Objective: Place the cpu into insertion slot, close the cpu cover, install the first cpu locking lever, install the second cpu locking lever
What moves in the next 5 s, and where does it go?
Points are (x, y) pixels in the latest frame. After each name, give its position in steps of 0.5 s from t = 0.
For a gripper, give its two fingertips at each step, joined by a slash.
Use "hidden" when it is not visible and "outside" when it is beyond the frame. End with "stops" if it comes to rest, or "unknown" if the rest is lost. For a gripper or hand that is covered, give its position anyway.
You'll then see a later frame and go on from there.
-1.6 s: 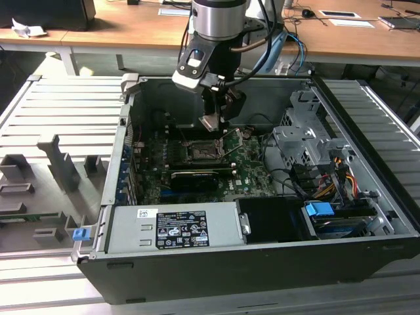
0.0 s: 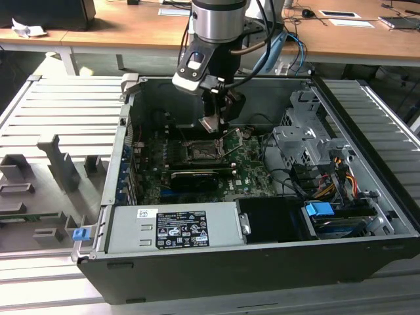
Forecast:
gripper: (221, 132)/(210, 120) (221, 133)/(210, 120) (221, 133)/(210, 120) (221, 133)/(210, 121) (221, 134)/(210, 121) (221, 135)/(210, 122) (220, 138)/(212, 125) stops

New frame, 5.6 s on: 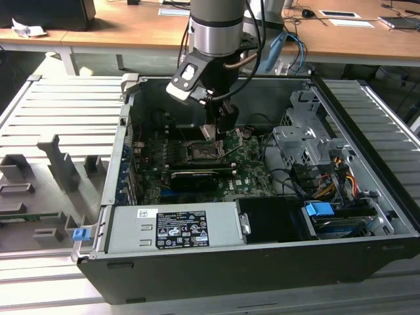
square silver CPU chip: (210, 132) (210, 132) (209, 134) (209, 137) (208, 139) (208, 141) (208, 143) (207, 144) (206, 143) stops
gripper: (219, 141)/(212, 128) (219, 142)/(211, 129) (219, 144)/(211, 130) (218, 148)/(212, 134) (218, 150)/(212, 135) (218, 151)/(212, 137) (217, 152)/(212, 138) (216, 154)/(212, 140) (215, 153)/(212, 139) (213, 151)/(210, 138) (208, 152)/(206, 139)

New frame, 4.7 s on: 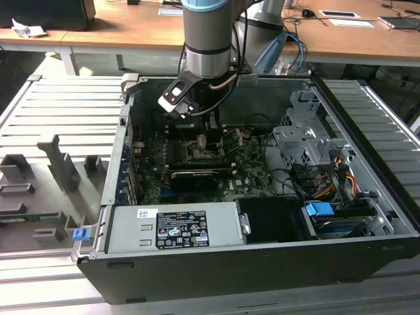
square silver CPU chip: (204, 142) (203, 143) (202, 145) (202, 147) (202, 149) stops
gripper: (211, 152)/(208, 138) (207, 152)/(205, 139) (206, 154)/(204, 140) (205, 156)/(203, 143) stops

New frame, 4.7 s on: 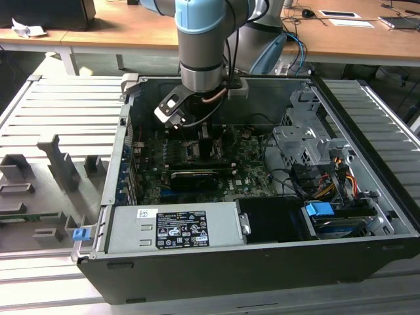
gripper: (205, 159)/(203, 144) (204, 157)/(203, 144) (204, 151)/(203, 149) (204, 150)/(204, 150) (204, 150)/(204, 150) (204, 150)/(204, 150) (204, 150)/(204, 149) (205, 149)/(205, 149) (206, 149)/(206, 149) (206, 146)/(206, 146) (206, 144)/(206, 144)

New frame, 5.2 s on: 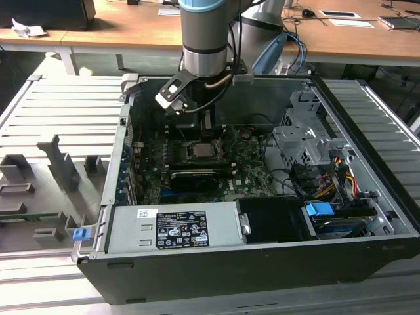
gripper: (206, 144)/(206, 143) (206, 142)/(206, 142) (206, 141)/(206, 141) (206, 140)/(206, 140) (206, 139)/(206, 139) (206, 138)/(206, 138) (207, 137)/(207, 137) (207, 136)/(207, 136) (207, 136)/(207, 136) (208, 135)/(208, 135) (208, 131)/(208, 131)

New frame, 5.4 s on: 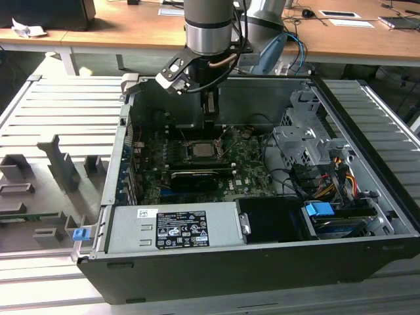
gripper: (209, 130)/(209, 130) (213, 130)/(213, 130) (214, 130)/(214, 130) (215, 130)/(215, 130) (215, 130)/(215, 130) (215, 130)/(215, 130) (217, 130)/(217, 130) (217, 130)/(217, 130) (217, 129)/(217, 129) (217, 127)/(217, 127) (218, 125)/(218, 125)

